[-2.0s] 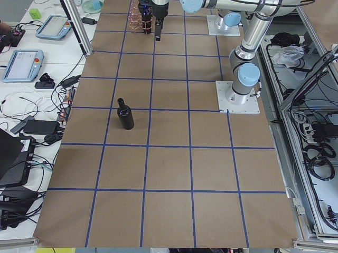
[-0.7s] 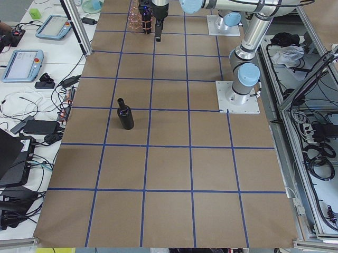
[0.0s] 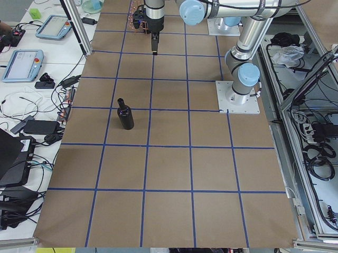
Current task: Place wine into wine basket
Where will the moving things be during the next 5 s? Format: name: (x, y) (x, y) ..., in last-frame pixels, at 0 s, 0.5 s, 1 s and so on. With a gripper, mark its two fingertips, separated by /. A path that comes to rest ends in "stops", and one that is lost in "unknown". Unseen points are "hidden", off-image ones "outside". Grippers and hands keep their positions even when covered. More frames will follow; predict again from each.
robot's left gripper: (154, 58)/(156, 46) (147, 78)/(150, 65) (137, 94)/(141, 80) (126, 104)/(130, 90) (121, 107)/(125, 93) (119, 108)/(123, 93) (118, 111)/(122, 97) (119, 109)/(121, 102) (119, 108)/(120, 103) (120, 103)/(121, 99) (120, 84)/(120, 84)

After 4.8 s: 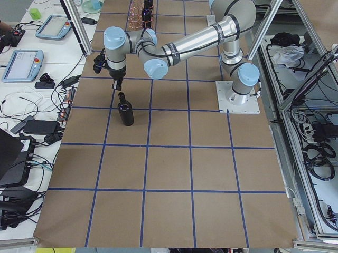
dark wine bottle: (126, 111) (126, 112) (126, 112) (126, 112) (126, 112) (126, 112) (126, 109) (125, 105) (129, 94) (139, 75) (149, 55)
robot's left gripper: (119, 91)/(120, 89) (121, 84)/(121, 84) (123, 92)/(125, 86) (119, 103)/(123, 89) (117, 107)/(120, 95) (119, 104)/(121, 98) (121, 104)/(122, 98) (122, 103)/(124, 98) (121, 83)/(122, 79) (131, 55)/(132, 51) (147, 42)/(148, 38)

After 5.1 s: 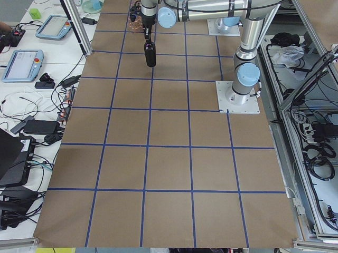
dark wine bottle: (150, 53) (157, 53) (162, 54) (164, 55) (165, 55) stops
robot's left gripper: (148, 42)/(149, 38) (159, 42)/(159, 38) (161, 43)/(162, 40) (163, 44)/(164, 41) (163, 45)/(164, 41) (164, 45)/(165, 39) (158, 37)/(160, 27) (149, 47)/(149, 36) (150, 57)/(150, 46) (155, 57)/(155, 45) (155, 57)/(155, 46)
robot's right gripper: outside outside outside outside outside outside outside outside (155, 9)/(157, 1) (158, 29)/(161, 21) (160, 41)/(163, 32)

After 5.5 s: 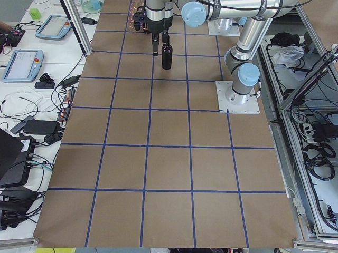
dark wine bottle: (167, 55) (167, 54) (167, 54) (166, 47) (165, 35) (164, 26) (162, 16) hidden hidden hidden hidden
robot's left gripper: (156, 56)/(156, 44) (156, 56)/(156, 44) (157, 56)/(158, 44) (158, 53)/(159, 41) (159, 47)/(161, 36) (160, 45)/(162, 34) (161, 40)/(164, 29) (162, 39)/(165, 29) (163, 40)/(166, 29) stops
robot's right gripper: (165, 45)/(166, 36) (167, 45)/(168, 40) (168, 45)/(168, 42) (166, 38)/(167, 34) (167, 18)/(167, 15) outside outside outside outside outside outside

